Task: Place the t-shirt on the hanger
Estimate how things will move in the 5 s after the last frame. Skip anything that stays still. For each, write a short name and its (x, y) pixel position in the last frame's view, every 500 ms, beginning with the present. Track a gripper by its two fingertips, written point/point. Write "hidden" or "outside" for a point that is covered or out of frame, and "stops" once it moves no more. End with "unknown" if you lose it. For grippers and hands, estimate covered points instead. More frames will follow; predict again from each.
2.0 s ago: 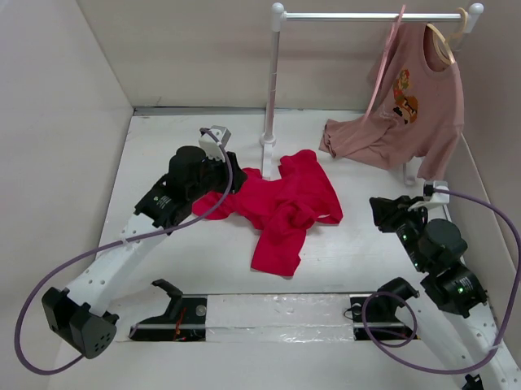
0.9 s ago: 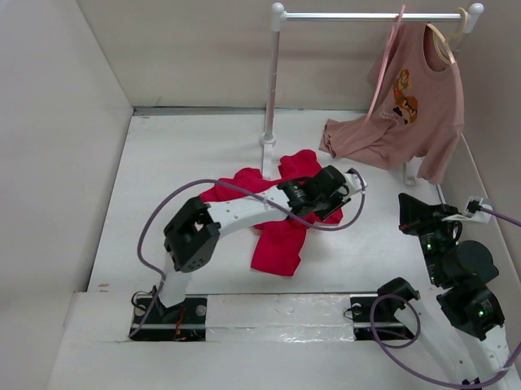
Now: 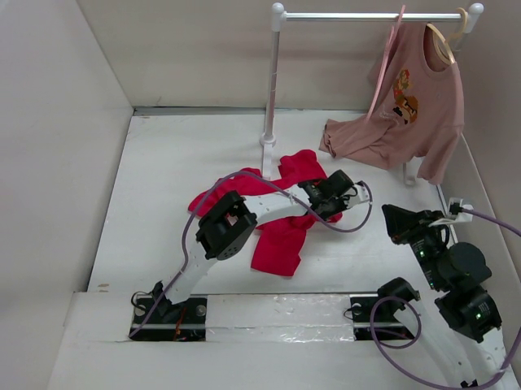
red t-shirt: (278, 208) (278, 207) (278, 207) (273, 207) (270, 208) (269, 207) (253, 192) (215, 156) (222, 209) (257, 248) (274, 239)
robot's left gripper: (329, 210)/(330, 212) (339, 199)/(339, 199) (324, 164)/(324, 164) (298, 168)/(298, 168) (289, 165)/(289, 165) (288, 164)/(288, 164) (285, 163)/(285, 163) (236, 144)/(236, 144) (180, 104)/(180, 104) (280, 190)/(280, 190) (283, 220)/(293, 227)
robot's right gripper: (383, 202)/(386, 202) (374, 204)/(383, 204) (331, 210)/(340, 208) (301, 199)/(310, 195) (291, 189)/(304, 181) (289, 187)/(299, 183) (300, 186)/(300, 186) (261, 105)/(261, 105) (283, 142)/(283, 142) (292, 170)/(292, 170) (339, 162)/(339, 162)

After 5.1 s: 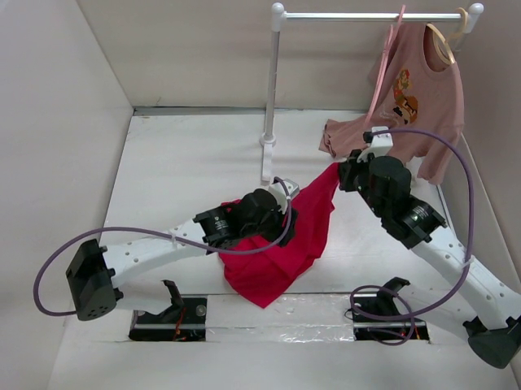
red t-shirt: (277, 237) (277, 237) (273, 230) (265, 215) (266, 213) (278, 227) (286, 235) stops
robot's left gripper: (281, 225)/(293, 233) (295, 232)/(303, 237) (295, 209)/(295, 209) (267, 152)/(267, 152) (270, 98)/(270, 98) (292, 169)/(292, 169) (299, 179)/(305, 181) (308, 212)/(322, 221) (317, 205)/(327, 213) (322, 202)/(328, 207) (308, 198)/(308, 198)
robot's right gripper: (339, 162)/(339, 162) (339, 163)/(339, 163) (341, 169)/(341, 169) (310, 217)/(310, 217) (262, 210)/(262, 210) (335, 212)/(335, 212) (349, 210)/(349, 210) (352, 209)/(352, 209) (352, 208)/(352, 208) (354, 208)/(354, 208) (348, 205)/(348, 205)

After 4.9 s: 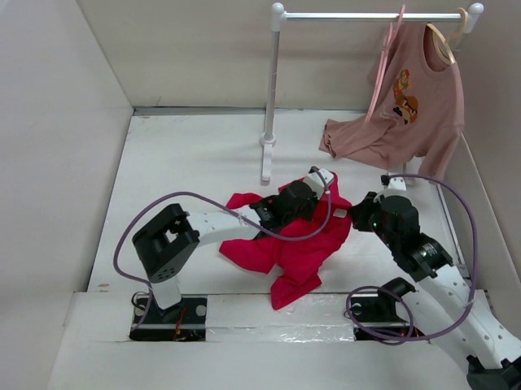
red t-shirt: (289, 233) (288, 234) (286, 236) (286, 236) (286, 238) (287, 238) (287, 238) (284, 232) (281, 223) (280, 217) (280, 217)
pink plastic hanger: (385, 63) (385, 63) (385, 63) (385, 63) (386, 66) (388, 66) (398, 72) (388, 122) (376, 182) (362, 212) (363, 211)
robot's left gripper: (315, 201)/(315, 201) (315, 198)/(315, 198) (319, 204)/(319, 204) (324, 208)/(324, 208) (328, 213)/(328, 213) (328, 212)/(328, 212) (325, 209)/(325, 209) (324, 178)/(324, 178) (304, 148)/(304, 148) (311, 139)/(311, 139) (309, 142)/(309, 142)
robot's right gripper: (350, 207)/(350, 207) (354, 203)/(354, 203) (372, 173)/(378, 173) (371, 76)/(400, 80) (383, 73)/(395, 75) (393, 74)/(394, 74) (412, 64)/(413, 64) (380, 136)/(381, 136) (398, 197)/(399, 197) (379, 219)/(380, 219) (381, 216)/(382, 216)

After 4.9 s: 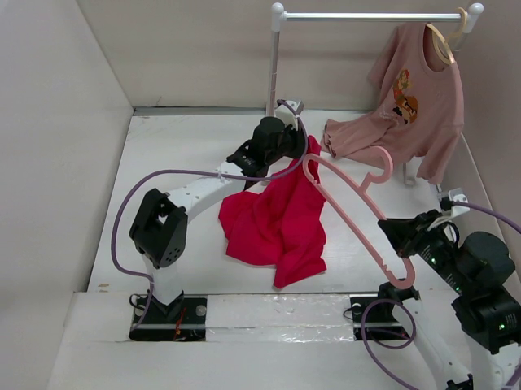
red t-shirt: (280, 217) (280, 217) (282, 203) (280, 192) (270, 186) (270, 176) (280, 175) (282, 178) (280, 181) (277, 184) (276, 187)
pink plastic hanger: (363, 211) (361, 209) (355, 182) (329, 162) (286, 151) (287, 142) (304, 137) (308, 144) (304, 150) (300, 148) (295, 147)
robot's left gripper: (309, 141)/(309, 141) (312, 144)/(312, 144) (317, 146)/(317, 146) (328, 164)/(328, 164) (332, 162)/(332, 162) (320, 167)/(328, 174) (293, 138)/(301, 142) (276, 104)/(290, 101) (283, 106)/(301, 101) (290, 114)/(306, 109) (293, 118)/(303, 115)
robot's right gripper: (380, 217)/(381, 216) (375, 213)/(376, 213) (371, 183)/(372, 183) (336, 171)/(337, 171) (308, 153)/(309, 153) (306, 158)/(307, 158) (326, 157)/(327, 157) (330, 163)/(331, 163) (321, 165)/(322, 165) (314, 163)/(315, 163) (305, 159)/(306, 159)

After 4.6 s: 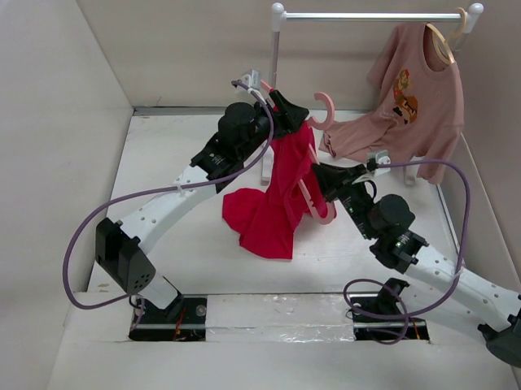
red t-shirt: (276, 184) (276, 187) (275, 190) (275, 192) (277, 192) (279, 193) (280, 193) (282, 193) (282, 199) (280, 201) (282, 204)
pink plastic hanger: (299, 148) (294, 147) (290, 145) (287, 145) (290, 146) (293, 147) (295, 147) (294, 145) (300, 146) (303, 146) (313, 149)
robot's left gripper: (293, 114)/(306, 111) (292, 121)/(302, 118) (296, 133)/(307, 130) (300, 136)/(306, 135) (302, 140)/(305, 140) (301, 147)/(303, 147) (306, 149)/(308, 149) (302, 143)/(304, 143) (307, 136)/(308, 135) (311, 134)/(312, 133) (323, 134)/(324, 133)
robot's right gripper: (313, 162)/(314, 162) (303, 160)/(304, 160) (299, 158)/(300, 157) (299, 159)/(299, 159) (295, 164)/(303, 161) (319, 177)/(319, 177) (309, 187)/(325, 182) (312, 185)/(312, 185) (299, 221)/(299, 221) (278, 234)/(278, 234) (272, 245)/(272, 245)

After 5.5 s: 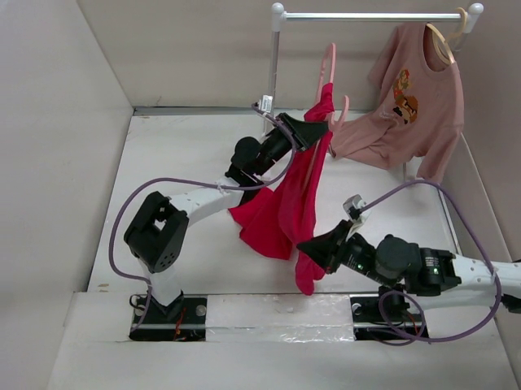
red t-shirt: (289, 197) (286, 203) (285, 212) (284, 215) (286, 221) (285, 220) (290, 218) (300, 216) (301, 220) (303, 221) (305, 220)
pink plastic hanger: (319, 132) (300, 149) (295, 160) (292, 161) (301, 173) (296, 175) (306, 176) (321, 177) (319, 183) (321, 184) (325, 183)
robot's left gripper: (324, 120)/(326, 120) (302, 145)/(303, 144) (299, 155)/(300, 154) (297, 159)/(298, 158) (305, 173)/(306, 173) (307, 177)/(307, 176) (308, 180)/(313, 180) (299, 167)/(303, 167) (289, 144)/(305, 150) (299, 150)/(312, 156) (303, 148)/(303, 148)
robot's right gripper: (295, 247)/(295, 247) (294, 246)/(294, 246) (285, 241)/(304, 232) (285, 218)/(303, 211) (285, 206)/(301, 200) (292, 208)/(303, 205) (312, 209)/(314, 209) (327, 209)/(329, 208) (329, 215)/(330, 215) (331, 216)/(332, 215) (335, 216)/(336, 215)

